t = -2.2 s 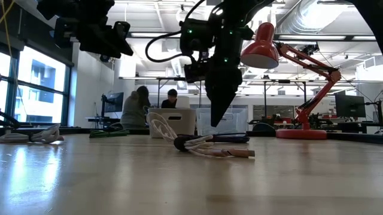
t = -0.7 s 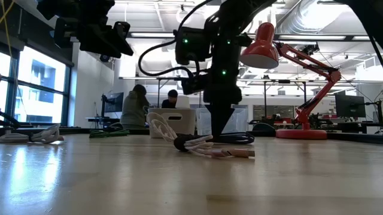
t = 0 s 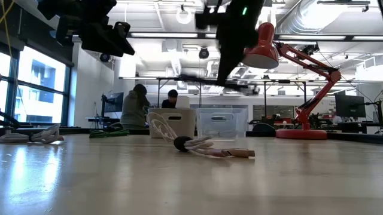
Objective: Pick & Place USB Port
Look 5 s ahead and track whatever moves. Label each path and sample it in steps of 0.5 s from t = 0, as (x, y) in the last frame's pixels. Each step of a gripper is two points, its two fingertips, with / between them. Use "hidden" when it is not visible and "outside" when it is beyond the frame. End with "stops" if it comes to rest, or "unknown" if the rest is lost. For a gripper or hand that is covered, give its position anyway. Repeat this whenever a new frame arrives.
black bundled USB cable: (218, 84) (215, 14) (206, 9) (195, 6) (185, 8) (181, 11) (182, 10) (177, 15) (170, 22) (166, 25) (153, 26)
robot's left gripper: (133, 53)/(122, 54) (155, 20)/(146, 20) (170, 16)/(162, 14) outside outside (175, 2)/(165, 1) (177, 5)/(168, 5) (174, 1)/(164, 0) (172, 1)/(165, 1) (170, 5)/(169, 5) (158, 7)/(157, 7)
robot's right gripper: (220, 81)/(220, 81) (217, 15)/(217, 15) (206, 5)/(206, 5) (193, 5)/(193, 5) (181, 8)/(181, 8) (182, 10)/(182, 10) (182, 5)/(182, 5) (177, 13)/(177, 13) (172, 21)/(172, 21) (173, 23)/(173, 23) (178, 25)/(178, 25)

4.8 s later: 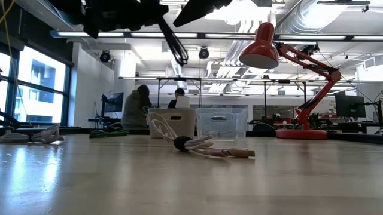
black bundled USB cable: (163, 26) (138, 25) (142, 36) (151, 62) (158, 83) (161, 93) (161, 92) (163, 92) (165, 94) (165, 100) (163, 109)
robot's left gripper: (165, 8)/(164, 8) (145, 19)/(144, 20) (151, 34)/(151, 35) (158, 62)/(157, 63) (165, 83)/(165, 84) (169, 84)/(167, 88) (169, 84)/(166, 89) (171, 87)/(169, 91) (174, 85)/(172, 88) (173, 85)/(172, 90) (173, 85)/(170, 93)
robot's right gripper: (175, 25)/(175, 25) (190, 27)/(190, 26) (198, 25)/(198, 24) stops

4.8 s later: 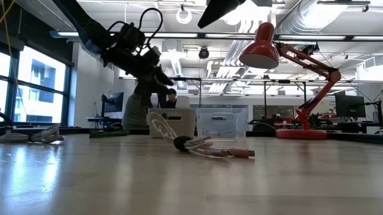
robot's left gripper: (172, 85)/(170, 93) (178, 81)/(175, 90) (183, 66)/(182, 76) (147, 37)/(143, 45) (120, 51)/(121, 54) (107, 76)/(111, 76) (94, 96)/(100, 99) (93, 115)/(100, 117) (93, 123)/(103, 126) (92, 135)/(98, 139) (89, 134)/(89, 134)
robot's right gripper: (199, 26)/(199, 26) (199, 26)/(199, 26) (202, 29)/(202, 29) (205, 31)/(205, 31) (205, 31)/(205, 31) (206, 31)/(205, 31) (208, 32)/(208, 32) (210, 33)/(209, 33) (213, 34)/(212, 34) (222, 38)/(221, 38) (224, 40)/(223, 40)

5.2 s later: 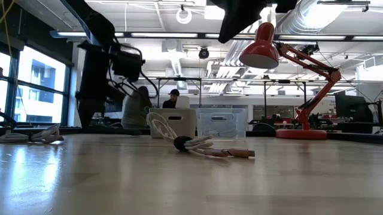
green bundled USB cable: (109, 131) (130, 93) (150, 54) (162, 60) (171, 78) (177, 93) (175, 99) hidden hidden hidden hidden
robot's left gripper: (84, 126)/(84, 127) (99, 80)/(99, 80) (140, 57)/(141, 57) (157, 76)/(158, 75) (168, 95)/(169, 95) (170, 101)/(171, 101) (164, 106)/(168, 105) (171, 99)/(176, 96) (161, 34)/(161, 30) (118, 26)/(113, 23) (66, 51)/(51, 48)
robot's right gripper: (222, 42)/(221, 42) (217, 37)/(217, 36) (223, 31)/(223, 31) outside outside outside outside outside outside outside outside

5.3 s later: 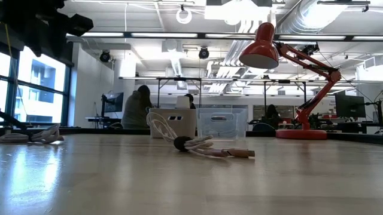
white bundled USB cable: (32, 136) (32, 136) (32, 136) (32, 136) (32, 136) (41, 124) (63, 94) (86, 64) hidden hidden hidden
robot's left gripper: (58, 58)/(41, 55) (53, 79)/(37, 76) (57, 96)/(41, 95) (43, 115)/(28, 116) (39, 125)/(23, 126) (35, 137)/(19, 140) (41, 137)/(39, 138) (86, 89)/(84, 90) (116, 8)/(115, 8) outside outside

